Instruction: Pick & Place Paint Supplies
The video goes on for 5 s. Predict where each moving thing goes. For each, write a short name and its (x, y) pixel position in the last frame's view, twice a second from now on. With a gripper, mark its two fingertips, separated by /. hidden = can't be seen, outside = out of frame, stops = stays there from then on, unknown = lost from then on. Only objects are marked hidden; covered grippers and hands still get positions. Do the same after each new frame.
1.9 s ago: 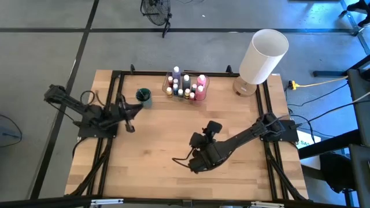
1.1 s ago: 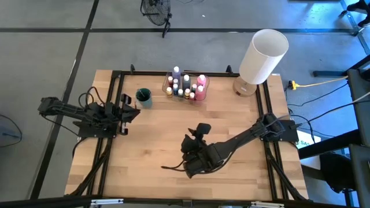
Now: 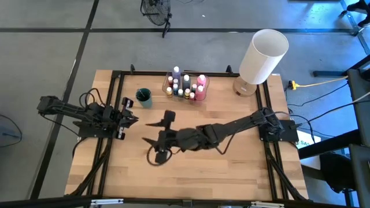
thin dark paintbrush: (136, 117) (139, 120) (141, 120) (144, 121) (145, 121) (146, 120) (146, 120) (147, 119) (147, 118) (148, 102) (142, 90)
robot's left gripper: (139, 119)/(139, 120) (142, 121)/(141, 122) (145, 122)/(145, 123) (146, 123)/(146, 123) (149, 122)/(149, 123) (150, 120)/(149, 125) (149, 116)/(148, 122) (150, 118)/(150, 120) (151, 118)/(151, 118) (153, 103)/(153, 104) (145, 87)/(146, 87)
robot's right gripper: (142, 135)/(145, 122) (137, 125)/(140, 112) (138, 123)/(140, 114) (139, 118)/(139, 116) (140, 118)/(140, 118) (141, 117)/(141, 116) (142, 117)/(142, 117) (142, 117)/(142, 117) (143, 119)/(143, 117) (157, 118)/(162, 109) (168, 135)/(171, 126)

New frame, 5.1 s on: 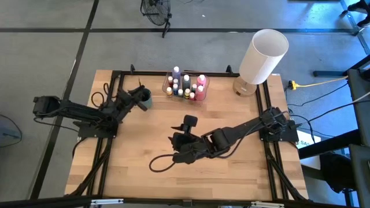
thin dark paintbrush: (140, 87) (141, 87) (143, 90) (144, 94) stops
robot's left gripper: (144, 86)/(144, 86) (145, 87)/(145, 87) (146, 87)/(146, 87) (147, 86)/(150, 88) (147, 86)/(152, 91) (154, 105)/(155, 106) (153, 116)/(153, 116) (151, 118)/(151, 118) (148, 119)/(148, 119) (147, 121)/(147, 121) (147, 124)/(147, 124)
robot's right gripper: (169, 136)/(172, 127) (169, 134)/(173, 125) (169, 133)/(172, 125) (169, 135)/(172, 126) (171, 145)/(173, 136) (174, 151)/(175, 145) (198, 143)/(198, 142) (216, 148)/(216, 148) (231, 149)/(231, 149) (236, 144)/(236, 144) (236, 143)/(236, 143)

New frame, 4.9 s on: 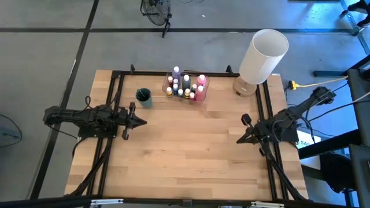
robot's right gripper: (237, 142)/(237, 142) (231, 139)/(231, 139) (230, 132)/(230, 132) (232, 132)/(232, 132) stops

